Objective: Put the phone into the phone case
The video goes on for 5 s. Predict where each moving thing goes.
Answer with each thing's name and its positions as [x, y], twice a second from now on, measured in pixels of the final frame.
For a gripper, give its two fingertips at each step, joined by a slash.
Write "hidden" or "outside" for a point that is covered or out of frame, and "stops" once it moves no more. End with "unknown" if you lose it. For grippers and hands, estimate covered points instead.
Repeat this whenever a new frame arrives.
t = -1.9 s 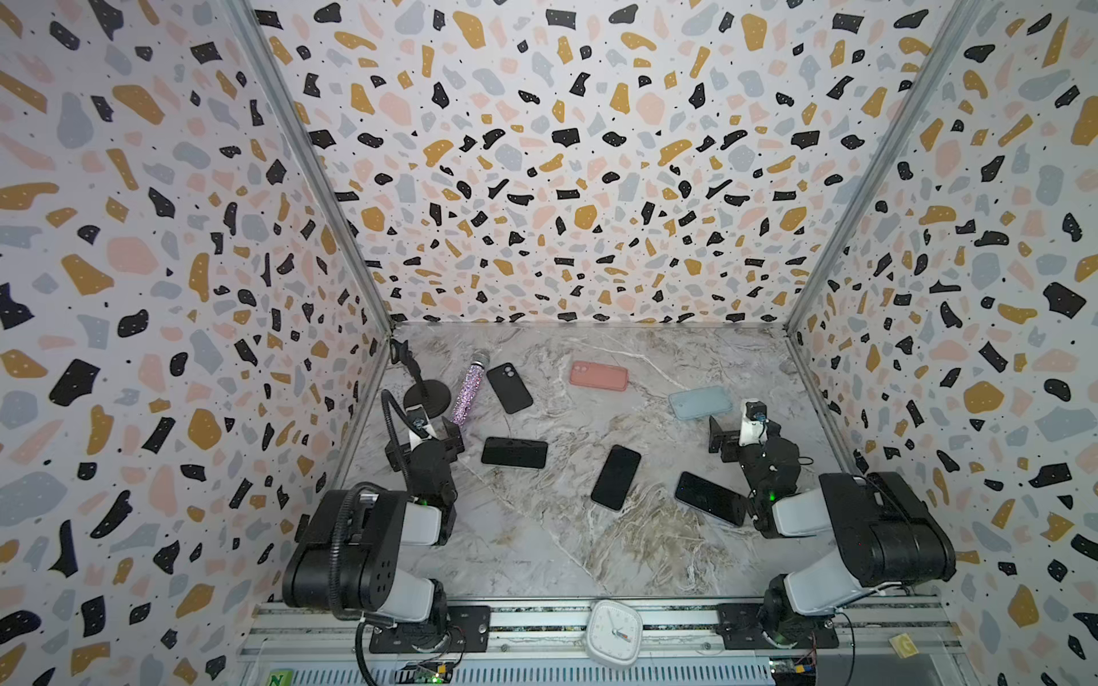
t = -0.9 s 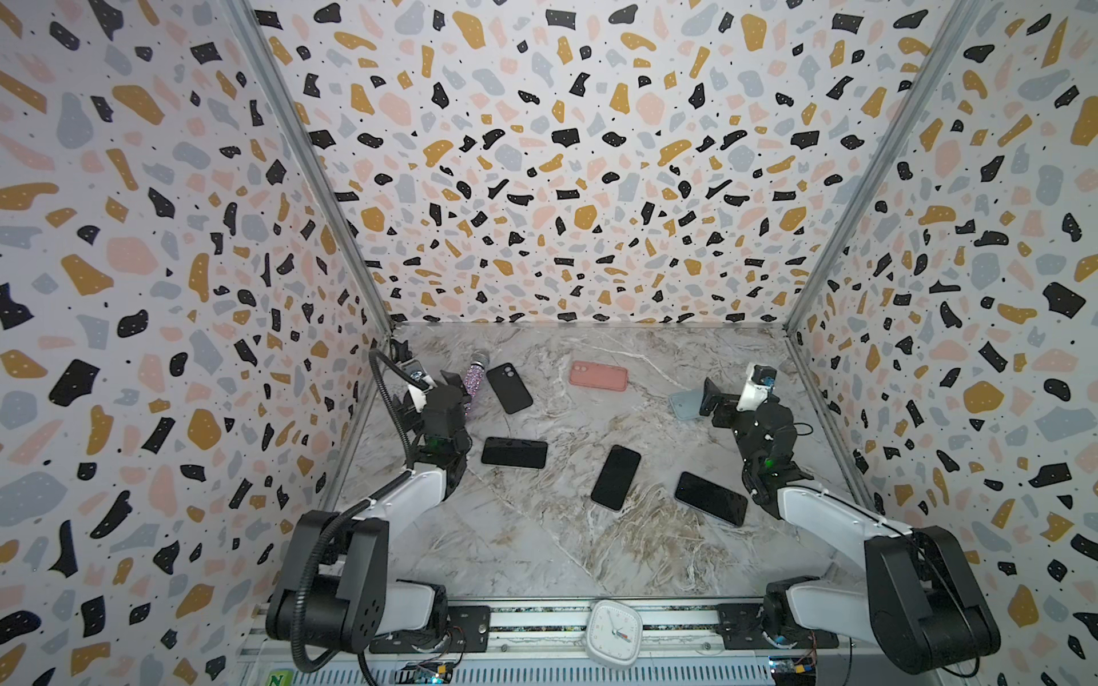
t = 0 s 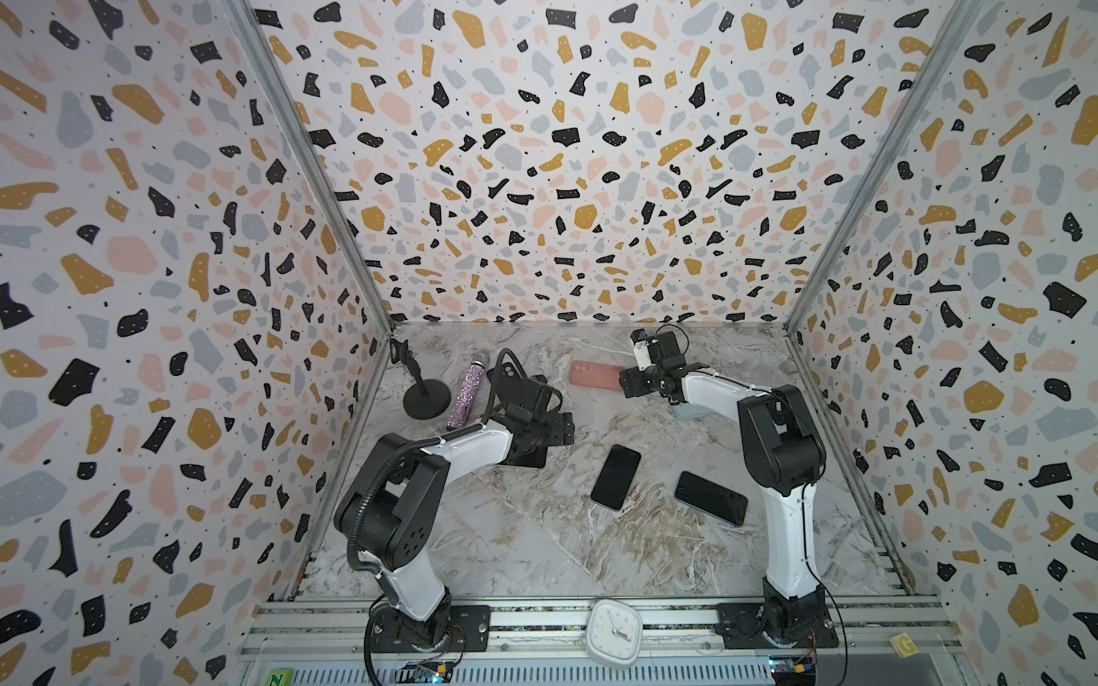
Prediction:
pink phone case: [599, 374] [599, 374] [597, 376] [594, 377] [589, 402] [589, 418] stops
left gripper: [571, 417]/[573, 441] [578, 415]/[580, 441] [583, 420]/[582, 444] [576, 434]/[576, 460] [575, 436]/[575, 463] [576, 441]/[575, 469] [590, 451]/[585, 480] [611, 463]/[603, 494] [630, 470]/[622, 504] [643, 470]/[640, 509] [614, 462]/[611, 494]
right gripper: [624, 396]/[619, 372] [611, 382]/[604, 362] [614, 379]/[607, 360] [612, 391]/[604, 369] [601, 417]/[598, 392] [601, 435]/[599, 409] [618, 451]/[614, 424] [641, 467]/[635, 441] [656, 477]/[648, 452] [659, 478]/[650, 453] [646, 496]/[643, 464]

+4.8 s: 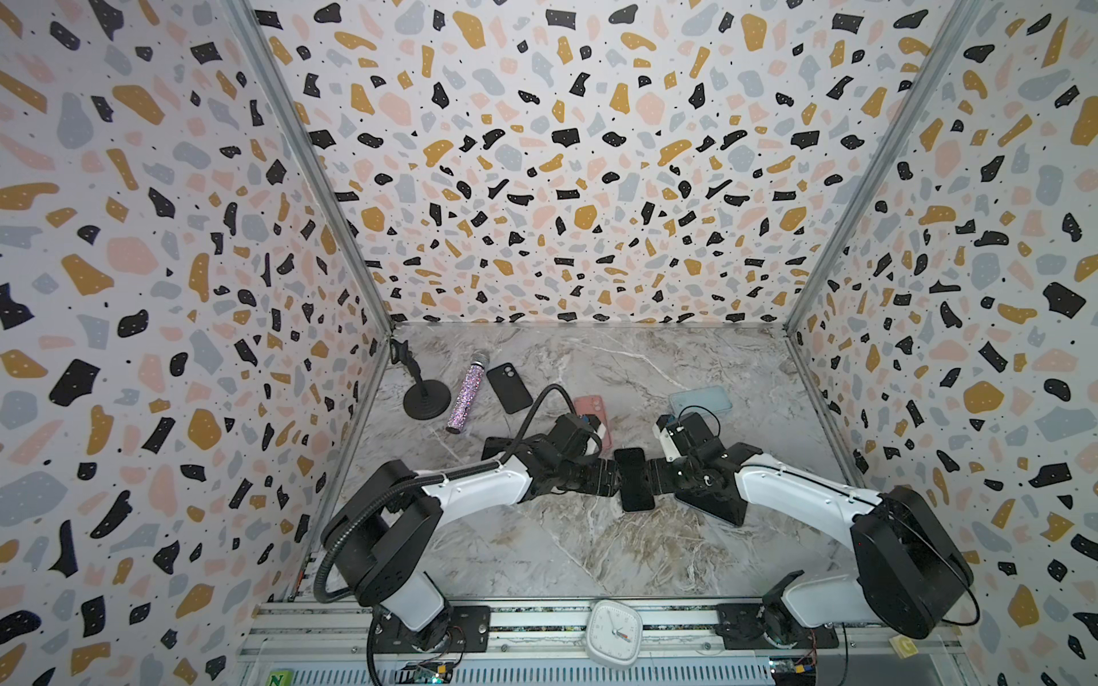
black phone: [635, 478] [634, 479] [633, 480] [632, 481] [629, 486] [628, 492] [628, 492] [628, 492] [628, 491] [634, 474] [640, 457]
left gripper: [618, 463]/[614, 496] [608, 460]/[605, 490] [599, 456]/[597, 485] [602, 455]/[601, 482] [607, 454]/[605, 479] [609, 457]/[607, 474] [610, 460]/[608, 472] [611, 461]/[609, 470] [611, 460]/[609, 469] [614, 445]/[612, 453] [617, 429]/[615, 437]
right gripper: [652, 494]/[648, 461] [635, 501]/[631, 468] [619, 508]/[614, 475] [623, 511]/[617, 477] [629, 520]/[619, 485] [633, 527]/[621, 493] [633, 528]/[621, 494] [633, 528]/[621, 494] [635, 527]/[622, 493] [656, 509]/[642, 476] [677, 491]/[662, 458]

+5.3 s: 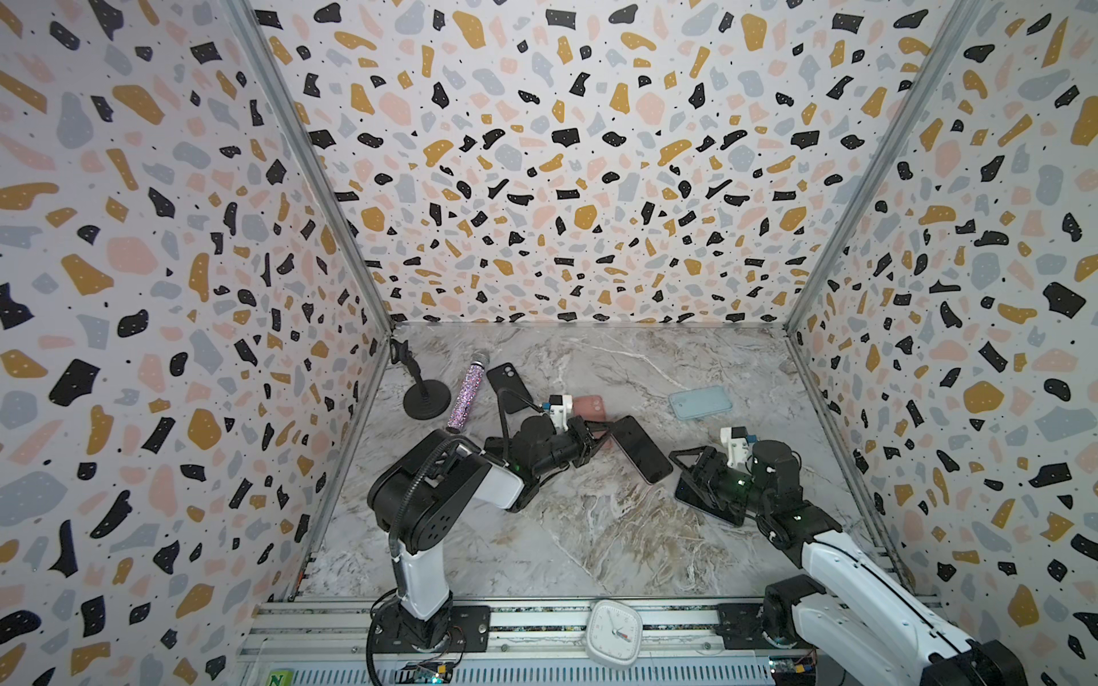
pink phone case: [590, 422] [590, 422] [590, 422] [590, 422] [590, 422] [590, 422] [590, 422] [585, 425] [578, 429] [581, 437] [585, 445]
left gripper: [618, 422]/[616, 430] [619, 415]/[614, 427] [619, 415]/[614, 429] [622, 414]/[614, 433] [625, 398]/[612, 420] [611, 380]/[607, 405] [611, 375]/[606, 398] [605, 381]/[597, 404] [595, 391]/[587, 413] [591, 402]/[585, 424] [588, 411]/[583, 433]
right gripper: [684, 482]/[671, 453] [673, 475]/[671, 451] [671, 466]/[674, 451] [674, 466]/[678, 453] [679, 468]/[683, 457] [678, 471]/[682, 461] [675, 473]/[680, 463] [672, 474]/[677, 464] [669, 475]/[674, 465] [669, 471]/[674, 460] [665, 466]/[670, 456]

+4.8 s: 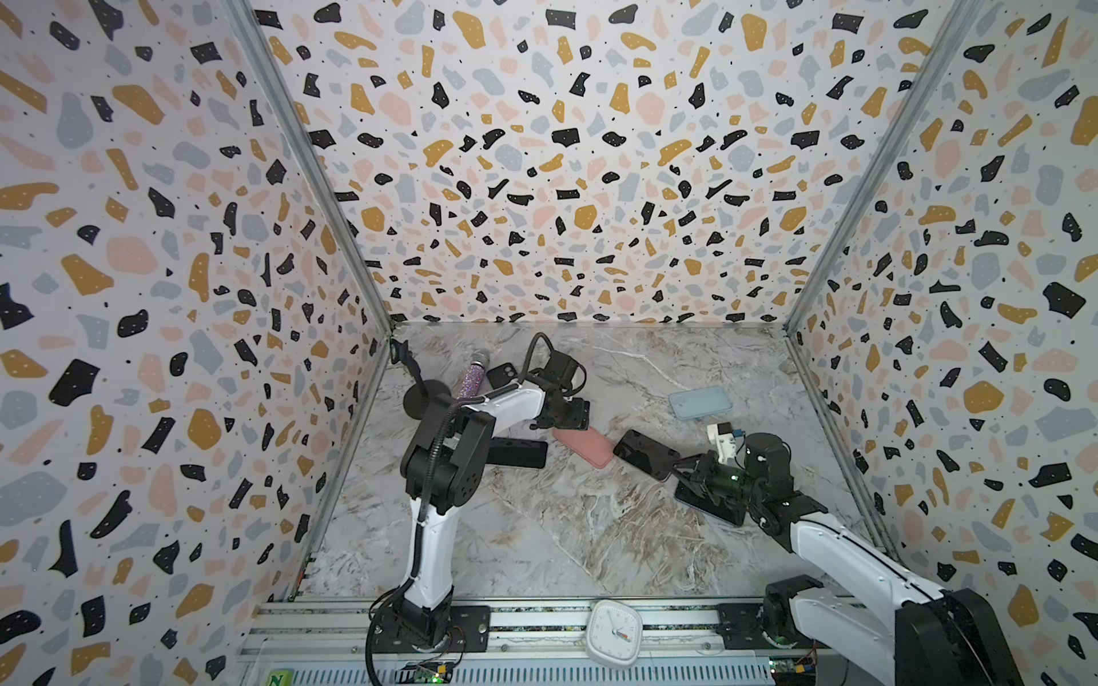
black phone: [647, 454] [635, 453] [618, 446] [602, 446] [600, 446] [598, 446] [597, 445] stops
right gripper: [669, 468]/[674, 458] [659, 463]/[664, 453] [642, 456]/[647, 446] [626, 454]/[631, 444] [624, 454]/[629, 444] [622, 454]/[628, 444] [621, 454]/[626, 444] [619, 455]/[624, 445] [614, 456]/[619, 446] stops

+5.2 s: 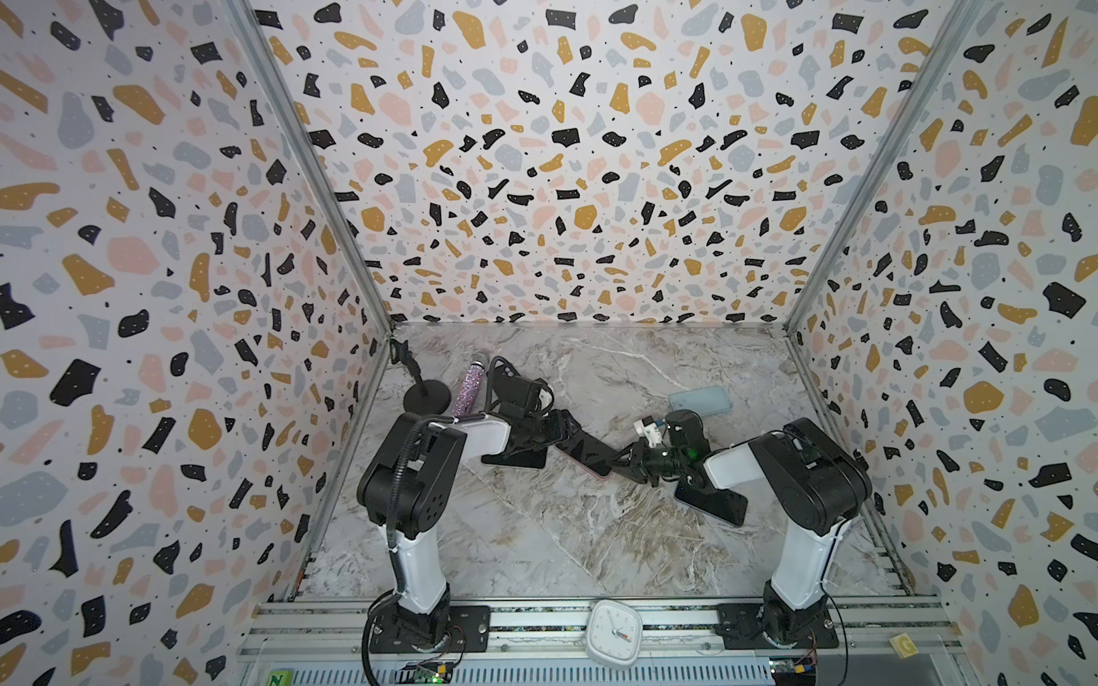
pink phone case: [588, 453] [593, 456] [597, 459] [601, 461] [605, 461] stops
left gripper: [571, 418]/[564, 441] [573, 418]/[567, 442] [573, 420]/[568, 444] [573, 423]/[568, 447] [585, 435]/[578, 461] [588, 444]/[583, 471] [589, 445]/[584, 470] [592, 445]/[587, 471] [593, 449]/[589, 475] [592, 458]/[590, 485] [592, 469]/[588, 497]
right gripper: [616, 466]/[621, 451] [617, 469]/[624, 451] [623, 470]/[628, 449] [629, 471]/[629, 449] [630, 460]/[622, 445] [629, 455]/[621, 444] [629, 460]/[621, 448] [630, 471]/[624, 452] [631, 481]/[624, 458] [629, 493]/[620, 468] [628, 497]/[618, 472]

